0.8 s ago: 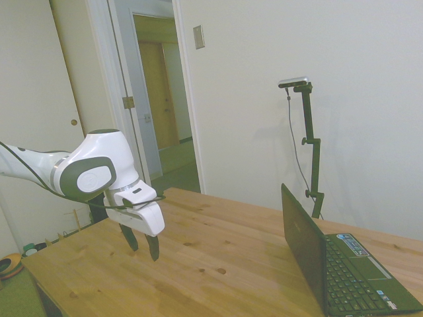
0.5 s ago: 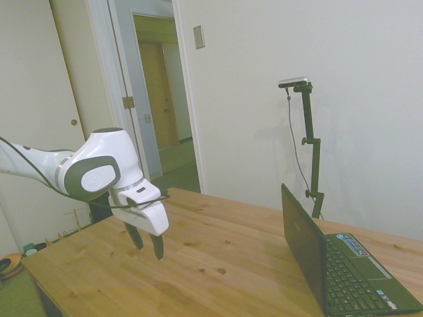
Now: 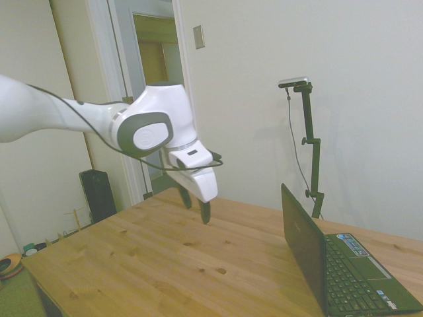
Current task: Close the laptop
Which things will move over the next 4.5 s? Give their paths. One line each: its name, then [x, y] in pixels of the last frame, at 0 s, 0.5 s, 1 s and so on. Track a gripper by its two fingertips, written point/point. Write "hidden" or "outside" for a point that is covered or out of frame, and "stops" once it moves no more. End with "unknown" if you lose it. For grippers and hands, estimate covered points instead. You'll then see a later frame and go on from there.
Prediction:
black laptop: [337, 262] [337, 262] [337, 262] [337, 262] [337, 262] [341, 262] [346, 262] [350, 264] [352, 269] [353, 273]
gripper: [205, 219]/[190, 206] [256, 220]/[243, 202] [293, 223]/[279, 202] [296, 219]/[283, 201] [298, 223]/[289, 210] [298, 224]/[296, 222] [323, 233]/[323, 233] [353, 253]/[353, 253] [360, 264]/[360, 264] [348, 247]/[348, 247]

